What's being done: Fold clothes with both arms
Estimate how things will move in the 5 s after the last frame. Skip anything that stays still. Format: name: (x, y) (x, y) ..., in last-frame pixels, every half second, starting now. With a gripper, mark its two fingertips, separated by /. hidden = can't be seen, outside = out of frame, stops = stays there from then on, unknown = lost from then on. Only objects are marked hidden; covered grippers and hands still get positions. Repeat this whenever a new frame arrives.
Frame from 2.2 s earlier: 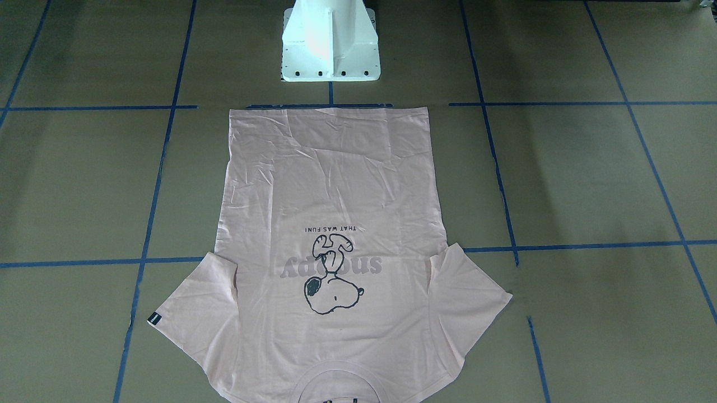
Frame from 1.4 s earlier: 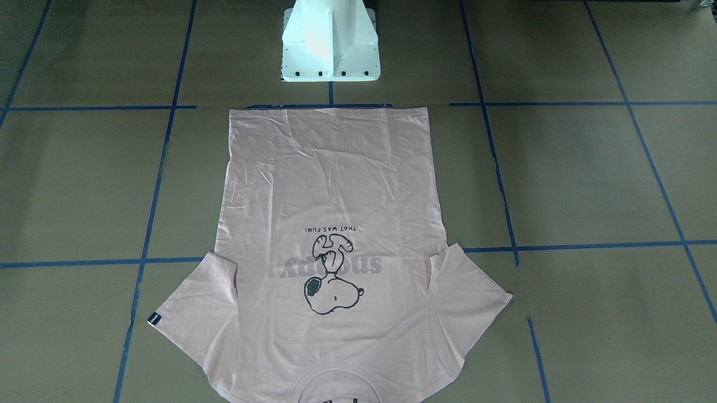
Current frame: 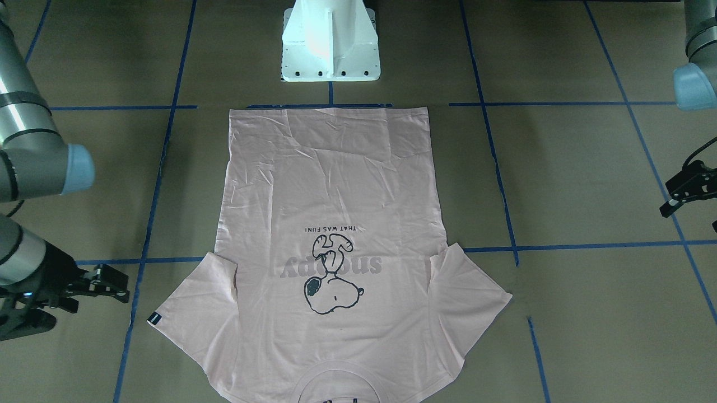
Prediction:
robot's left gripper: (715, 230)/(665, 214) outside/(666, 221) outside/(666, 223) outside/(666, 223) outside/(666, 222) outside/(667, 223) outside/(667, 223) outside/(667, 223) outside/(667, 223) (715, 242)/(664, 227) (631, 261)/(585, 253)
robot's right gripper: (123, 298)/(76, 308) (165, 311)/(119, 319) (170, 313)/(128, 321) (172, 313)/(134, 321) (170, 315)/(144, 320) (167, 321)/(166, 321) (205, 309)/(204, 309) (263, 305)/(262, 305) (278, 319)/(276, 319) (295, 311)/(269, 319) (287, 276)/(240, 285)

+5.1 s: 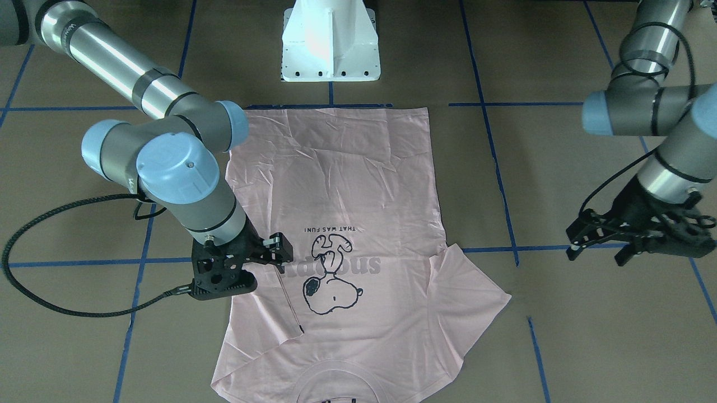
robot's left gripper: (619, 263)/(574, 257) (545, 289)/(503, 291) (526, 293)/(490, 294) (516, 295)/(484, 295) (516, 298)/(488, 299) (508, 302)/(499, 303) (500, 305)/(499, 305) (473, 311)/(472, 312) (392, 289)/(391, 290) (372, 293)/(371, 293) (372, 293)/(362, 295)
robot's right gripper: (282, 271)/(235, 279) (209, 239)/(160, 244) (188, 239)/(138, 243) (186, 239)/(136, 244) (186, 240)/(136, 245) (184, 241)/(135, 245) stops

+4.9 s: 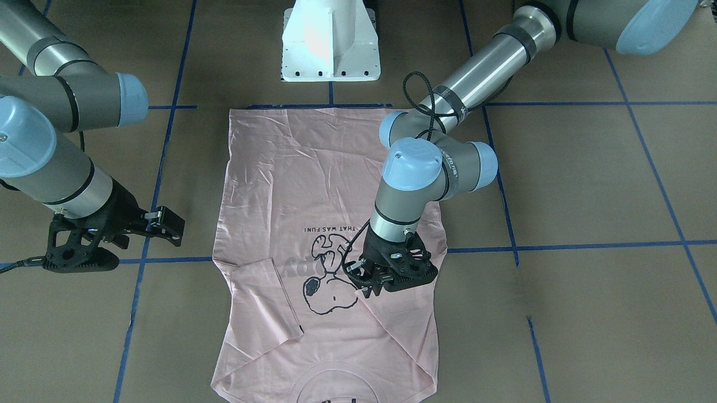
robot's left gripper: (371, 294)/(367, 295) (384, 264)/(345, 268) (431, 223)/(394, 222) (470, 174)/(433, 174) (485, 147)/(446, 149) (484, 146)/(445, 149) (483, 146)/(444, 149) stops
robot's right gripper: (179, 241)/(130, 244) (181, 232)/(133, 235) (204, 183)/(160, 184) (240, 124)/(201, 124) (245, 109)/(210, 109) (247, 114)/(213, 113) (250, 116)/(216, 115) (249, 117)/(217, 115) (241, 118)/(226, 117) (234, 118)/(234, 118) (234, 117)/(234, 117)

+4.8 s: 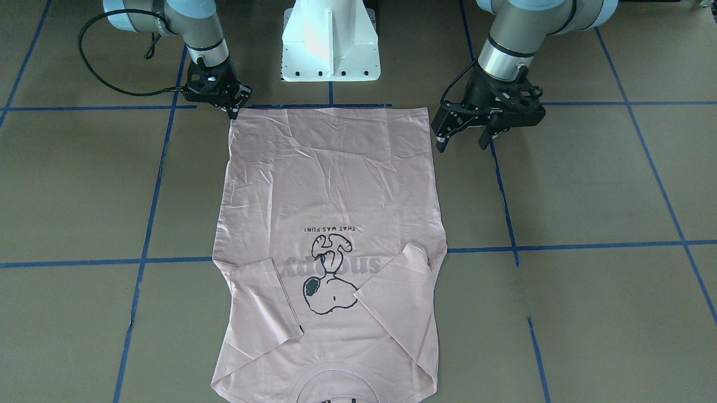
robot's left gripper: (479, 148)/(440, 151) (478, 149)/(439, 152) (451, 132)/(417, 138) (435, 110)/(404, 119) (434, 109)/(404, 118) (437, 114)/(409, 123) (436, 115)/(410, 124) (435, 114)/(410, 123) (429, 116)/(414, 121) (423, 118)/(418, 119) (418, 107)/(417, 107)

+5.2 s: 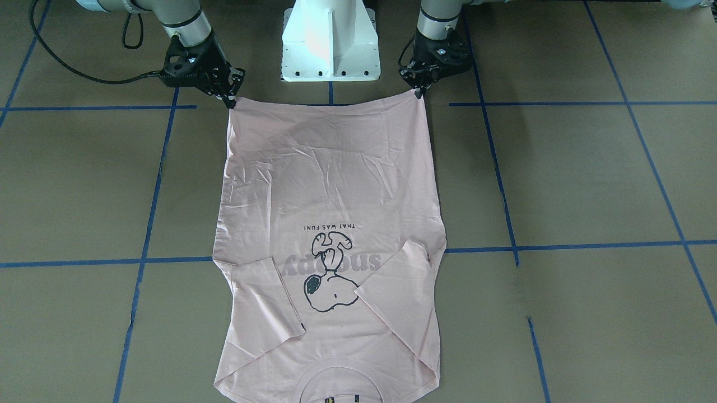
pink Snoopy T-shirt: (329, 256) (328, 226) (328, 195) (328, 197) (329, 222) (331, 235) (332, 241) (332, 245) stops
robot's left gripper: (419, 98)/(418, 98) (417, 69)/(416, 69) (416, 37)/(415, 37) (422, 64)/(421, 64) (441, 121)/(440, 121) (452, 180)/(451, 180) (462, 233)/(461, 233) (467, 262)/(466, 263) (462, 266)/(461, 266) (459, 267)/(457, 267) (472, 261)/(439, 266)
robot's right gripper: (232, 106)/(232, 106) (226, 76)/(226, 76) (219, 37)/(219, 37) (221, 75)/(221, 75) (224, 147)/(224, 147) (214, 219)/(214, 219) (213, 286)/(213, 286) (206, 308)/(206, 308) (208, 309)/(208, 309) (217, 303)/(215, 302) (238, 286)/(209, 286)

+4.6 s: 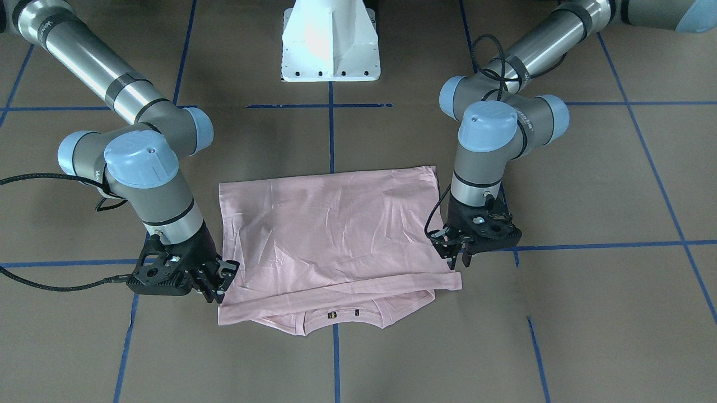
pink Snoopy T-shirt: (332, 247) (332, 247) (332, 247) (332, 247) (332, 247) (332, 247) (332, 247) (332, 247) (313, 233) (292, 216) (276, 190)
robot's left gripper: (461, 266)/(455, 267) (472, 257)/(431, 263) (458, 245)/(417, 250) (452, 239)/(411, 245) (451, 238)/(410, 243) (451, 238)/(410, 243) (451, 238)/(410, 243) (450, 236)/(409, 242) (449, 235)/(408, 239) (447, 231)/(405, 235) (442, 219)/(400, 223)
robot's right gripper: (220, 300)/(216, 300) (238, 273)/(203, 274) (224, 213)/(184, 212) (244, 192)/(206, 191) (244, 194)/(207, 193) (244, 194)/(209, 194) (246, 191)/(216, 191) (239, 189)/(229, 189) (231, 186)/(230, 186) (201, 150)/(199, 150) (199, 90)/(198, 90)

